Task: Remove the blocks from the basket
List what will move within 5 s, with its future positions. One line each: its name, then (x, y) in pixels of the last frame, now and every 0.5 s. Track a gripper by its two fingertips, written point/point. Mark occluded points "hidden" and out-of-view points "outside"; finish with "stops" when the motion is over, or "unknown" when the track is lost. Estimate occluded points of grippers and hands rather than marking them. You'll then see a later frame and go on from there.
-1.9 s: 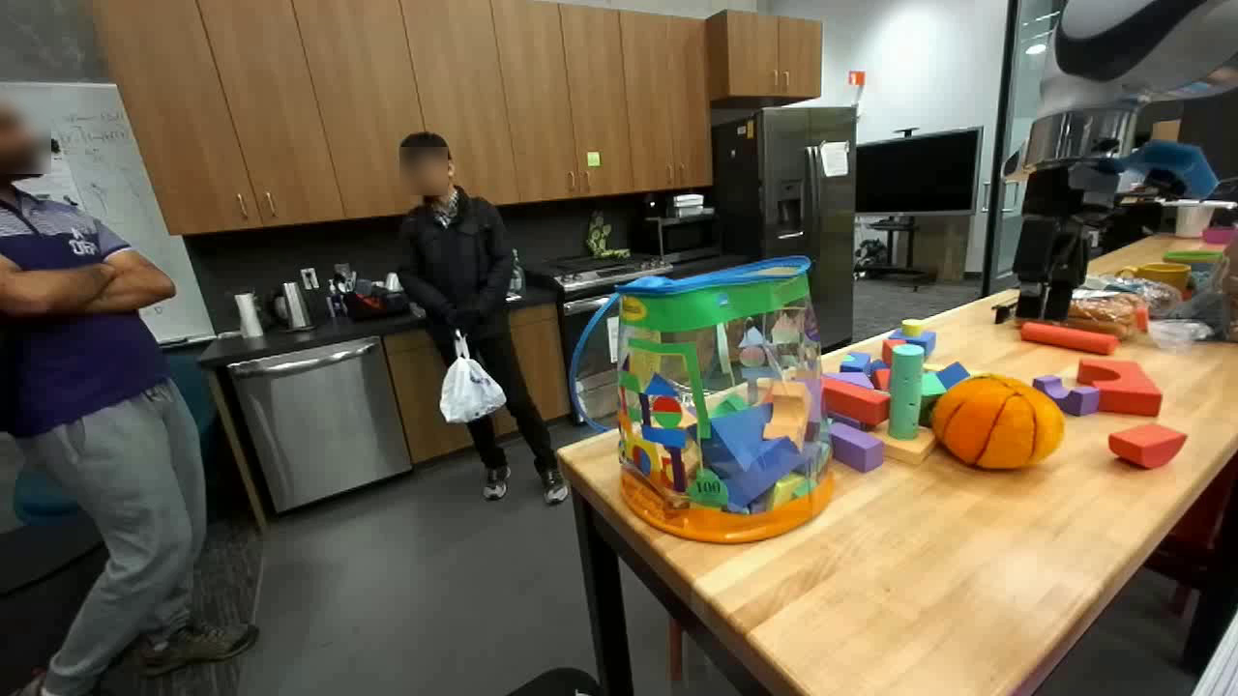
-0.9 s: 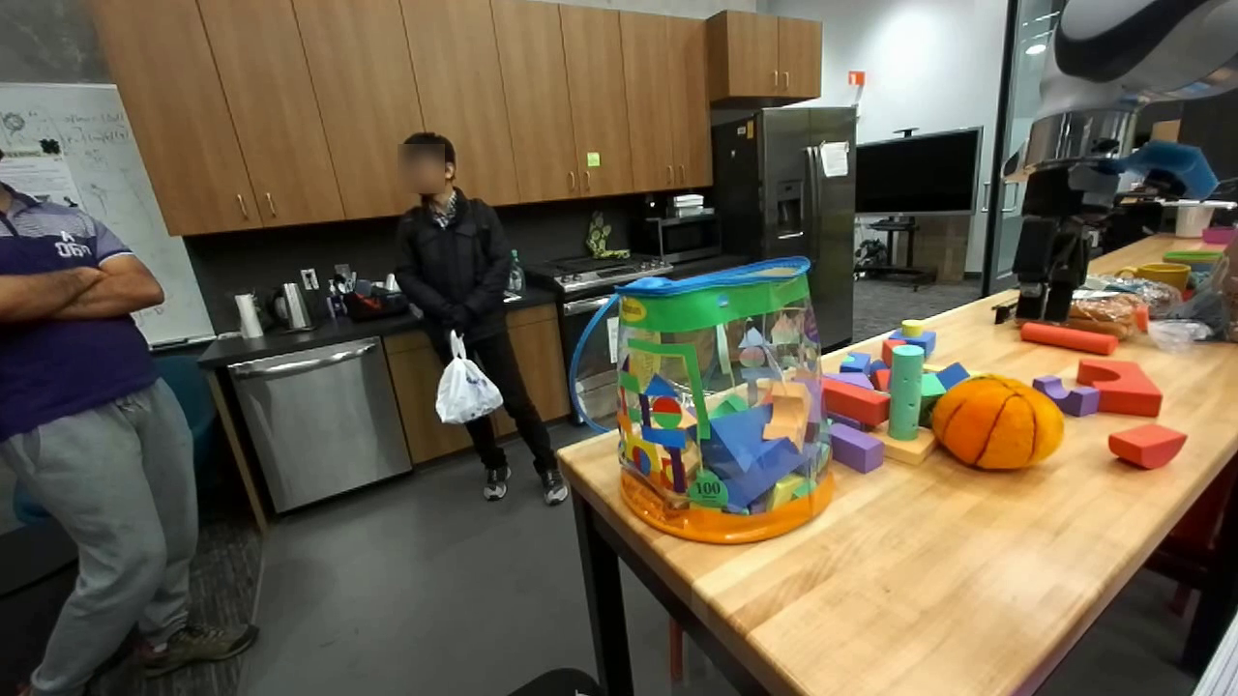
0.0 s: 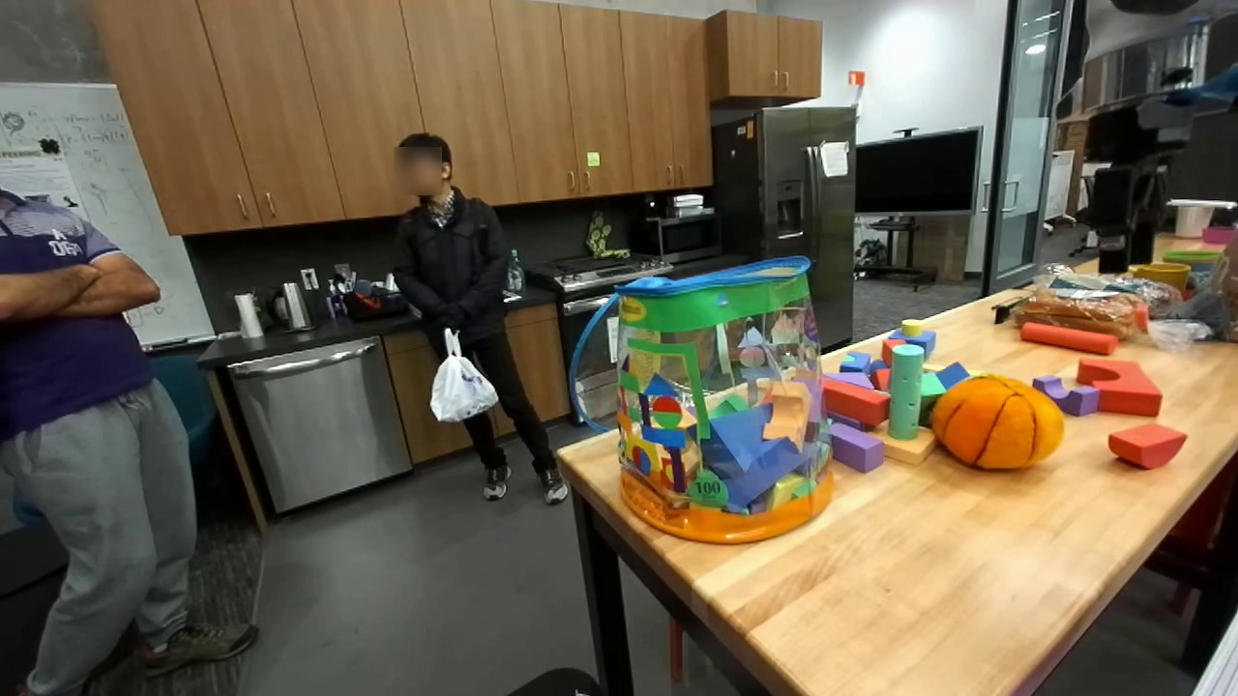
gripper: (1137, 269)/(1114, 277) (1084, 205)/(1060, 218) (1016, 176)/(992, 197) (932, 158)/(907, 187) (914, 162)/(888, 194) (914, 162)/(888, 193) (895, 134)/(870, 170) (811, 77)/(787, 115) (745, 120)/(731, 157) (730, 139)/(718, 176) (730, 167)/(722, 204)

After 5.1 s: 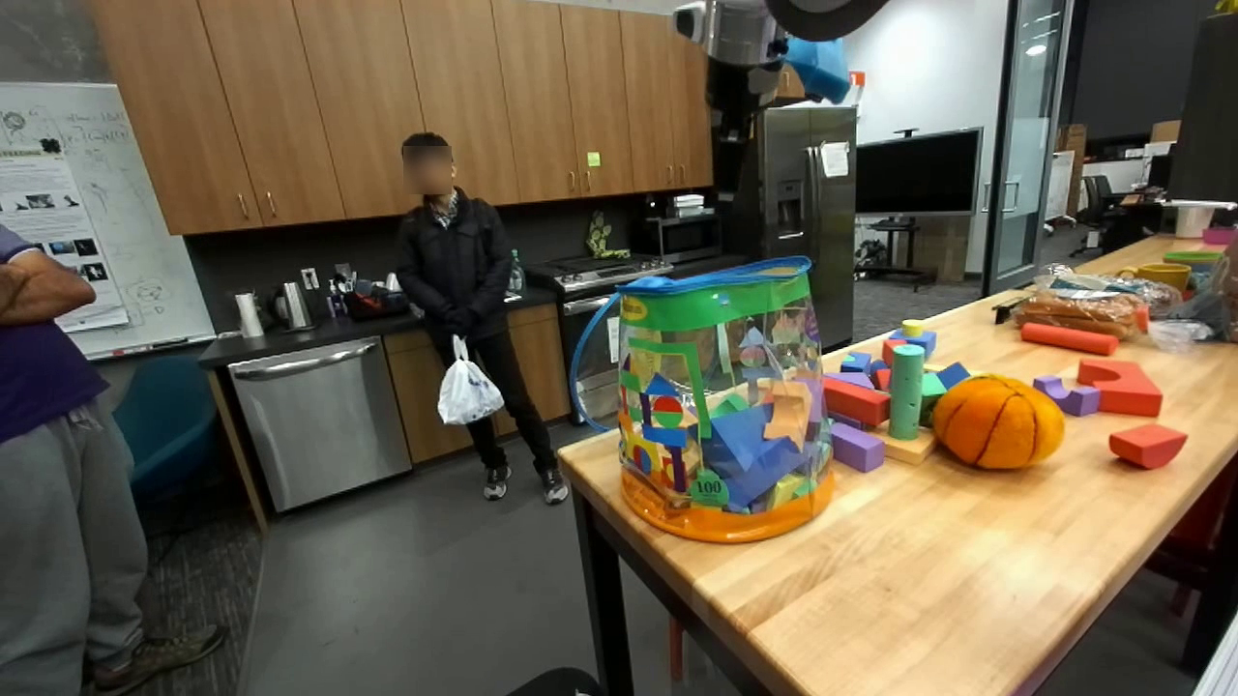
gripper: (729, 177)/(723, 214) (719, 225)/(724, 261) (681, 255)/(687, 287) (689, 267)/(688, 295) (699, 274)/(696, 300) (710, 287)/(709, 312) (696, 323)/(695, 348) (689, 344)/(685, 370) (678, 344)/(667, 368) (673, 343)/(661, 368) (680, 363)/(669, 389)

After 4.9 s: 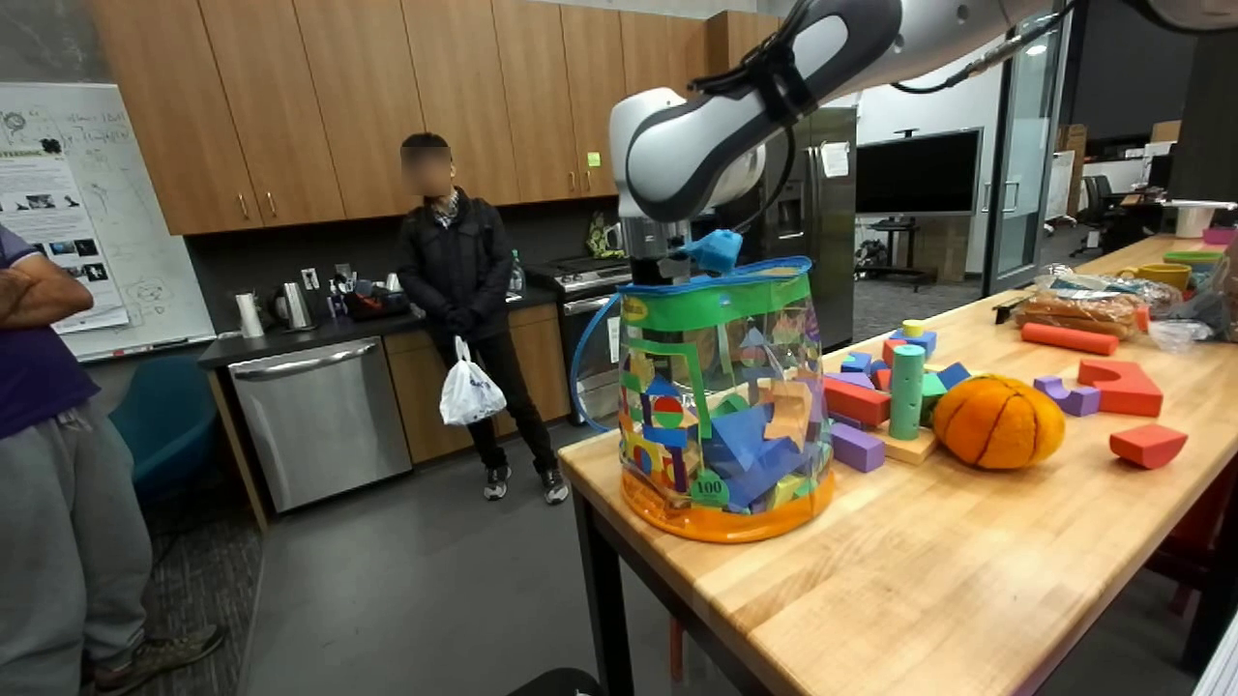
orange foam block: hidden hidden hidden hidden hidden hidden hidden hidden (700, 278) (713, 251) (739, 244)
gripper: (678, 358)/(666, 383) (689, 391)/(675, 414) (687, 410)/(671, 428) (675, 425)/(665, 436) (673, 427)/(666, 435) (671, 407)/(664, 416) (678, 352)/(672, 361) (687, 303)/(681, 313) (704, 273)/(696, 282) (721, 243)/(710, 252) (750, 234)/(735, 242)

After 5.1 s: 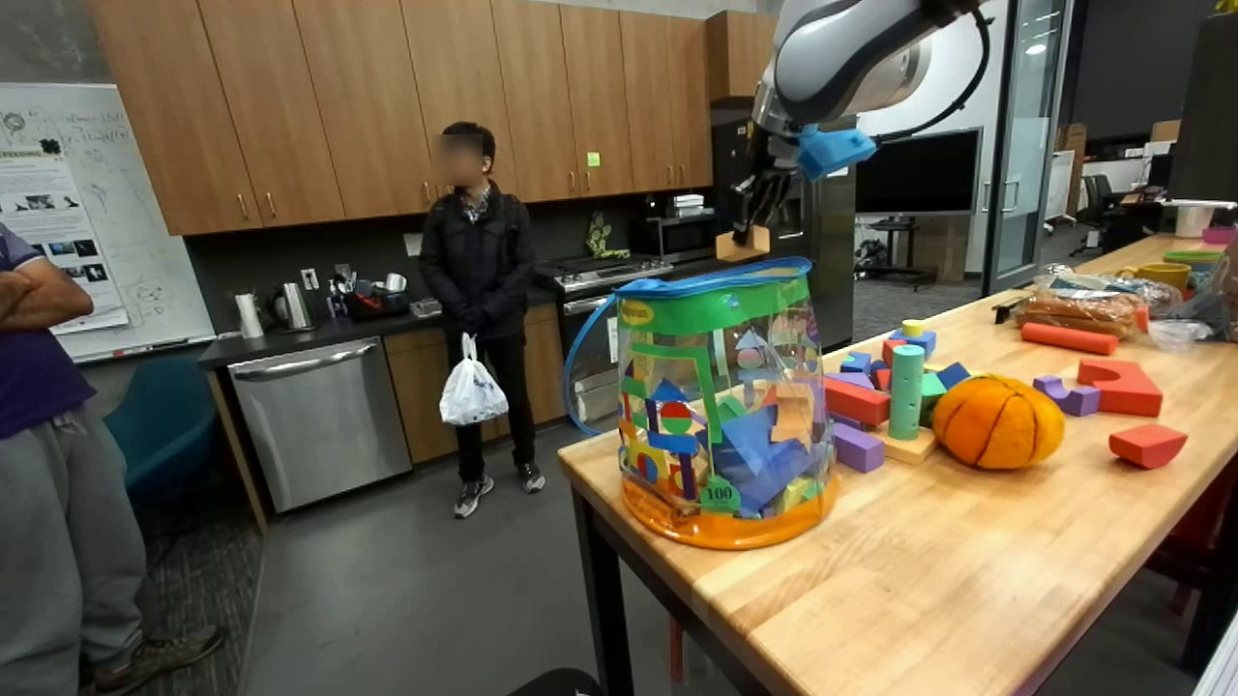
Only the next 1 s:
orange foam block: (743, 244) (770, 271) (797, 298)
gripper: (755, 236)/(740, 244) (800, 268)/(783, 274) (814, 297)/(797, 303)

